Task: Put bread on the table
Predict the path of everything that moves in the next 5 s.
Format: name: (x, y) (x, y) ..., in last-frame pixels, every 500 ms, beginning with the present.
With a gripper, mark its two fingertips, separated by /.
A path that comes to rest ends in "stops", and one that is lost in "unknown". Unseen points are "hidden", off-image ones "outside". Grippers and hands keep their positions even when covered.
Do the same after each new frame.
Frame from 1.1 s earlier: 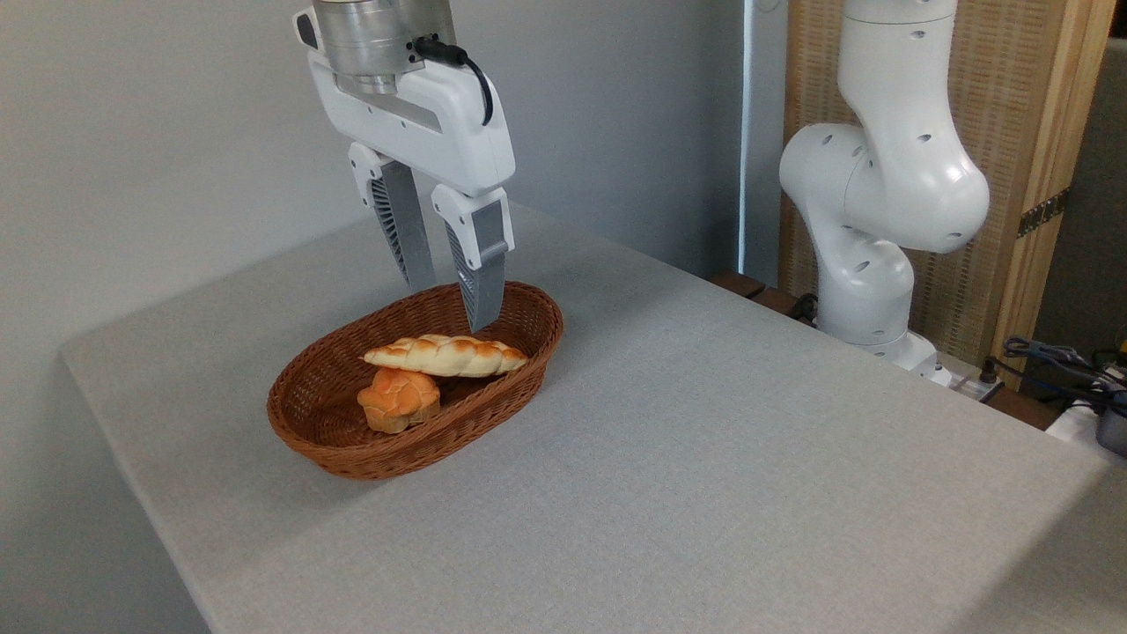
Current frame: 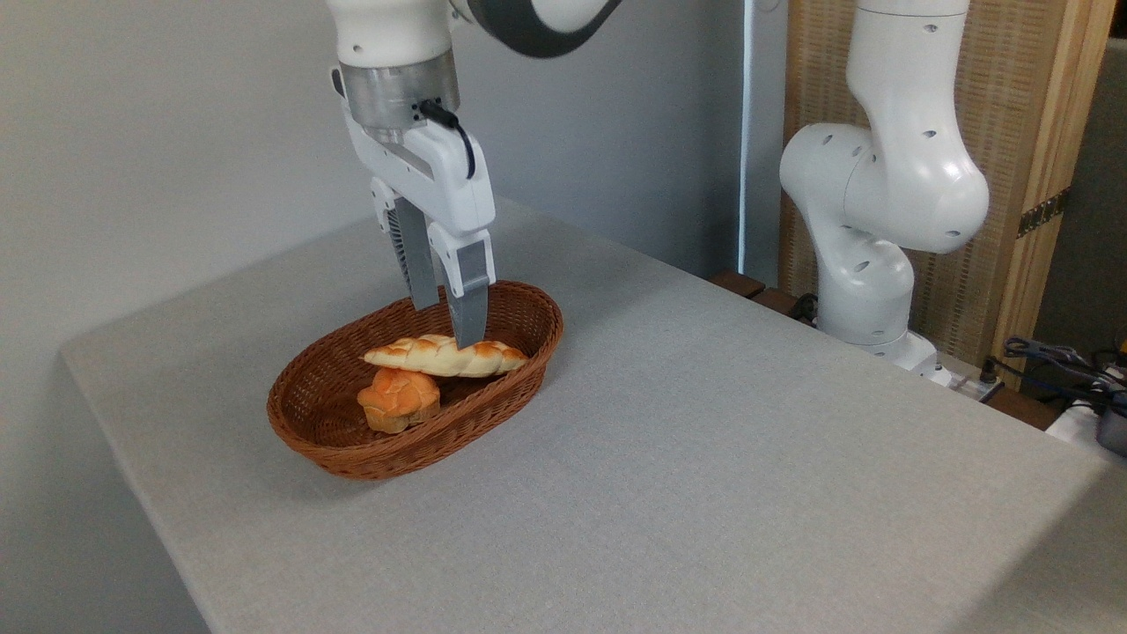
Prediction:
long braided bread loaf: (446, 358) (446, 355) (446, 349) (447, 354) (453, 370) (461, 395) (470, 419) (468, 487) (482, 533) (495, 560) (495, 560)
robot gripper: (470, 343)/(424, 306) (462, 367)/(437, 329) (460, 379)/(444, 345) (457, 371)/(446, 348) (463, 381)/(452, 361) (475, 403)/(460, 382) (486, 424)/(468, 403) (486, 489)/(461, 459) (507, 511)/(456, 456) (502, 469)/(447, 419) (463, 353)/(403, 312)

